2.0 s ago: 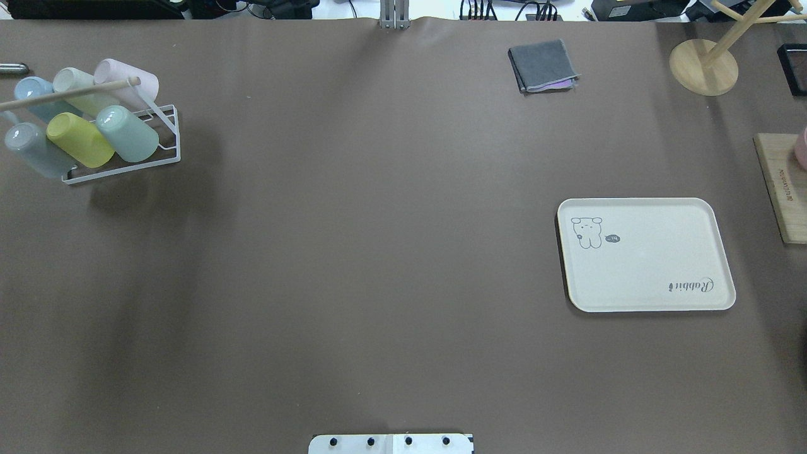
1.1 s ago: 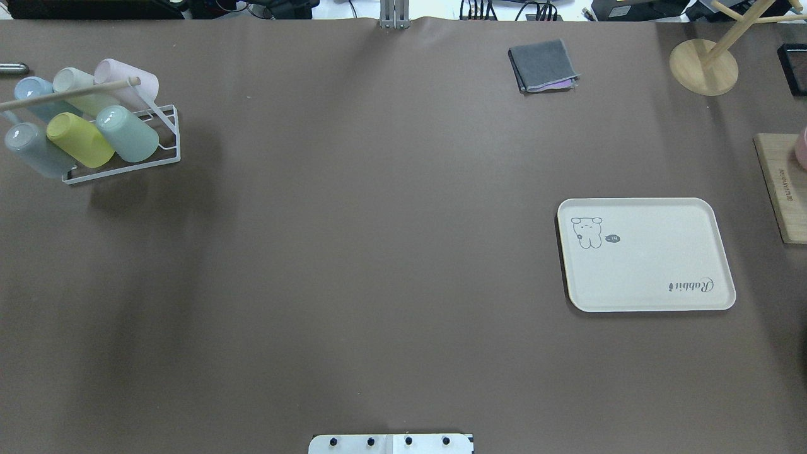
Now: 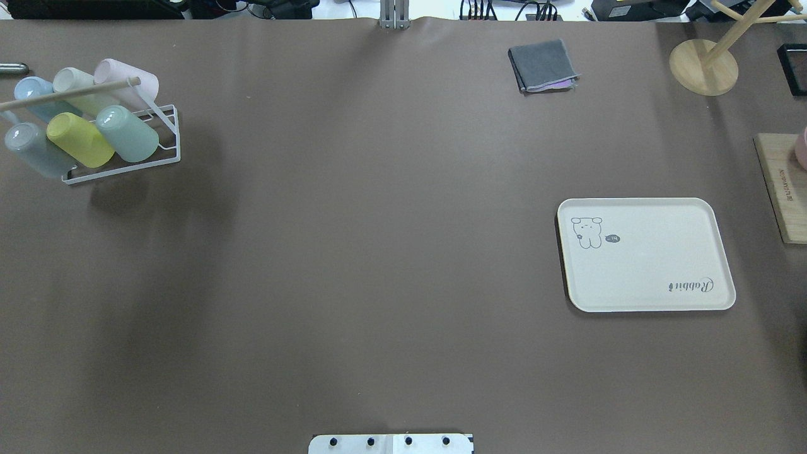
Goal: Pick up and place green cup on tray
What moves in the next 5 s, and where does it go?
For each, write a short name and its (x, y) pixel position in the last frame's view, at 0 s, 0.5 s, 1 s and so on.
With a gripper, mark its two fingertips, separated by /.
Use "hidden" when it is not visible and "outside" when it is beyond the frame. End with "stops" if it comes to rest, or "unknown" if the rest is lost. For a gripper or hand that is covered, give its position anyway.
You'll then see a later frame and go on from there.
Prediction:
robot's left gripper: outside outside outside outside outside outside/(18, 83) (18, 54)/(54, 110) (63, 70)/(72, 126) (111, 94)/(89, 138) (131, 120)/(89, 151) (130, 127)/(83, 151)
robot's right gripper: outside outside outside outside outside (798, 201)/outside (748, 216)/(798, 224) (727, 229)/(774, 235) (711, 234)/(754, 239) (700, 237)/(743, 241) (704, 240)/(733, 243)

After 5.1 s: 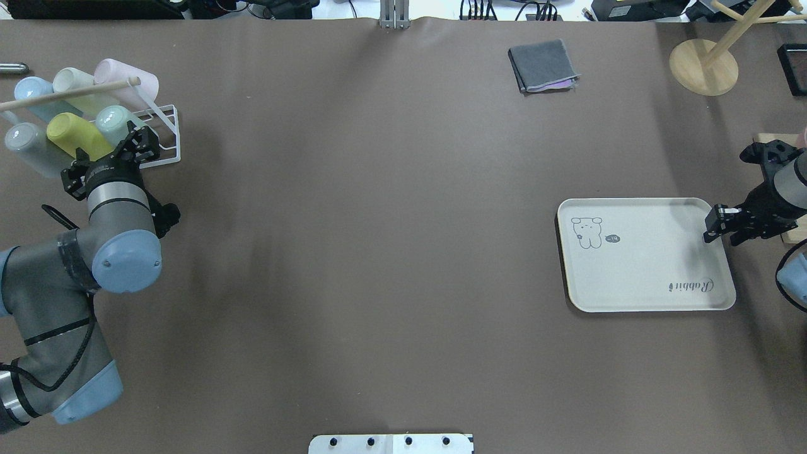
white rabbit tray: (646, 255) (642, 246) (630, 242) (616, 238) (569, 206) (518, 196) (466, 209) (404, 227) (381, 232) (379, 249) (381, 264)
mint green cup: (127, 134) (127, 134) (127, 134) (127, 134) (127, 134) (127, 134) (128, 133) (129, 130) (129, 128) (129, 123) (129, 115)
robot's left gripper: (132, 126)/(84, 151) (147, 124)/(98, 144) (147, 128)/(98, 147) (148, 131)/(100, 148) (159, 127)/(112, 142) (156, 126)/(109, 141) (157, 126)/(110, 140) (153, 124)/(117, 135) (152, 123)/(119, 133) (152, 118)/(119, 128) (157, 109)/(123, 117)
robot's right gripper: (705, 240)/(732, 243) (714, 241)/(718, 242) (709, 238)/(712, 238) (690, 224)/(692, 224) (651, 189)/(653, 189) (587, 174)/(589, 174) (511, 194)/(513, 194) (470, 206)/(472, 206) (454, 213)/(456, 213) (455, 238)/(458, 238) (459, 243)/(461, 243)

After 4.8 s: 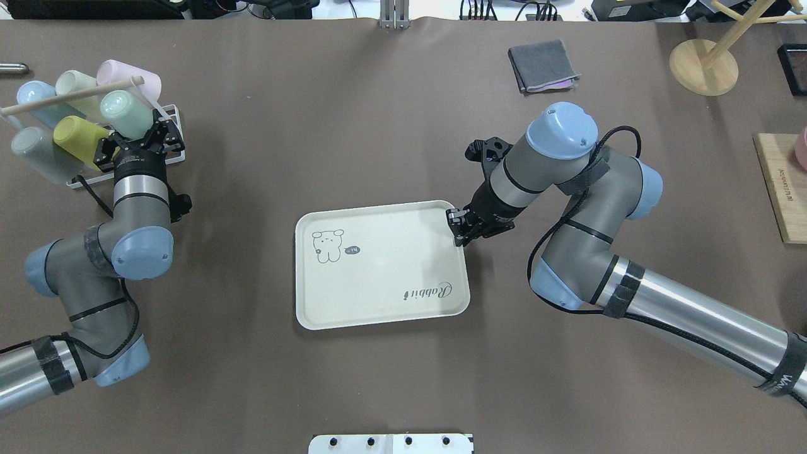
mint green cup: (130, 119) (128, 110) (121, 105) (114, 92) (121, 79) (135, 69) (163, 68) (215, 86) (268, 107) (338, 161) (375, 194)
robot's left gripper: (157, 112)/(123, 121) (156, 104)/(122, 112) (148, 100)/(113, 108) (143, 89)/(107, 96) (146, 70)/(109, 78) (161, 50)/(129, 63) (197, 58)/(179, 80) (242, 68)/(238, 100) (294, 94)/(304, 132) (354, 148)/(370, 182) (378, 174)/(399, 203)
robot's right gripper: (458, 243)/(460, 243) (460, 244)/(462, 244) (463, 244)/(465, 245) (465, 238)/(486, 241) (520, 189)/(562, 198) (666, 142)/(712, 147) (793, 154)/outside outside outside outside outside

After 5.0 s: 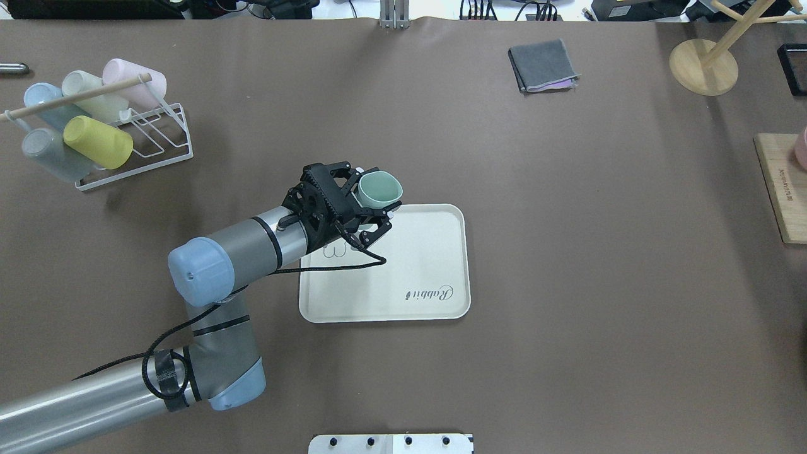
mint green cup: (375, 193) (383, 199) (392, 210) (401, 226) (404, 235) (402, 239) (396, 242) (381, 246) (374, 248) stops
robot's left gripper: (378, 172)/(398, 202) (379, 182)/(400, 207) (394, 191)/(414, 216) (405, 207)/(421, 236) (411, 220)/(425, 250) (408, 221)/(421, 251) (403, 222)/(416, 253) (379, 221)/(397, 265) (374, 222)/(392, 266) (381, 216)/(400, 262) (386, 186)/(407, 233)

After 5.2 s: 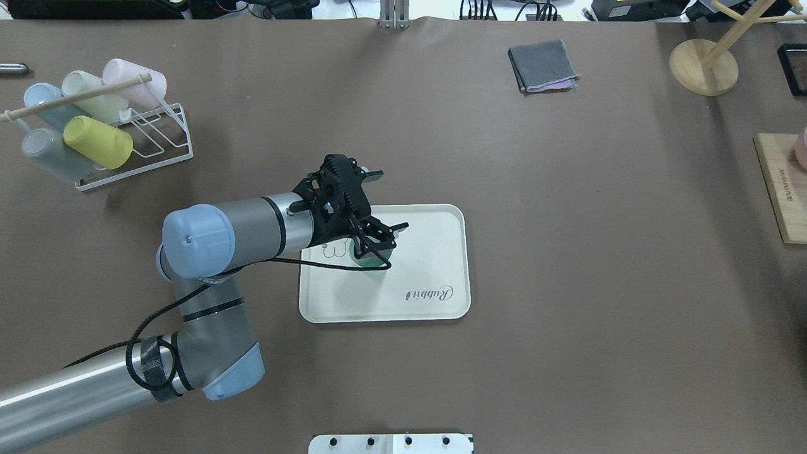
robot's left gripper: (375, 165)/(398, 212) (316, 123)/(345, 166) (247, 82)/(271, 130) (212, 52)/(240, 103) (154, 18)/(191, 68) (86, 4)/(131, 50) outside/(39, 77) outside outside outside outside

